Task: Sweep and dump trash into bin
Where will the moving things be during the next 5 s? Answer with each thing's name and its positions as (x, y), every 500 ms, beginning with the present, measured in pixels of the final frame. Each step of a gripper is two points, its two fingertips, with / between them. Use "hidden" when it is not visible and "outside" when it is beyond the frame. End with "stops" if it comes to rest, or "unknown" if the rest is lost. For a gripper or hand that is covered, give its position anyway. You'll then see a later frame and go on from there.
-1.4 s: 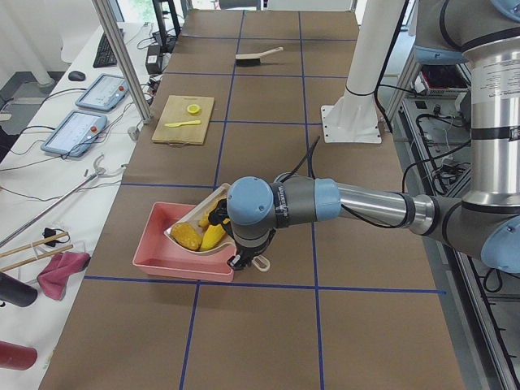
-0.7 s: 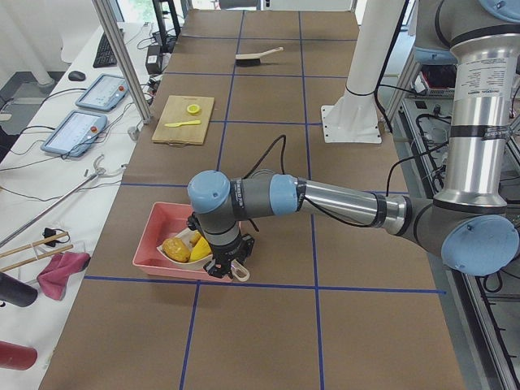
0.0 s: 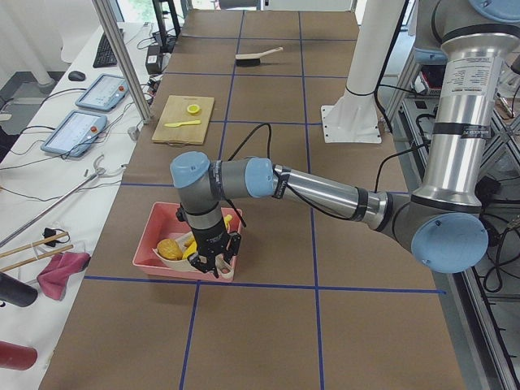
beige dustpan: (196, 253) (199, 257) (203, 260) (200, 257) (180, 234) (159, 211) (163, 182) (191, 146) (213, 145) (234, 150) (246, 154)
brownish toy potato: (170, 249) (167, 253) (164, 256) stops
yellow toy ginger root: (193, 239) (190, 242) (187, 245) stops
yellow toy corn cob: (206, 238) (212, 242) (218, 246) (223, 249) stops
robot's left gripper: (218, 277)/(229, 271) (209, 277)/(221, 272) (212, 281)/(224, 277) (211, 281)/(223, 277) (207, 274)/(221, 270) (189, 242)/(202, 238) (179, 191)/(191, 188) (200, 164)/(210, 163) (228, 157)/(236, 157) (240, 168)/(248, 168) (239, 173)/(246, 174)

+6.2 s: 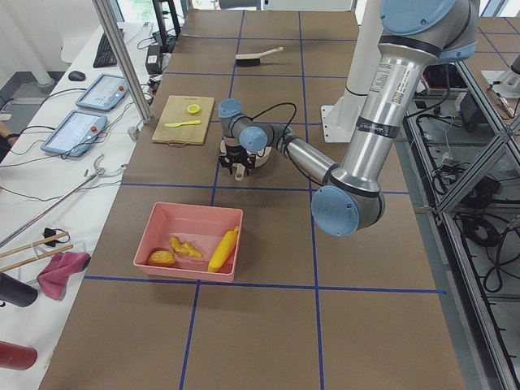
robot's left gripper: (233, 173)/(247, 174) (223, 170)/(245, 170) (215, 165)/(237, 160) (205, 170)/(225, 159) (196, 188)/(210, 171) (210, 244)/(211, 216) (229, 277)/(220, 247) (216, 290)/(207, 261) (215, 290)/(207, 261) (214, 284)/(206, 256) (221, 285)/(212, 257)

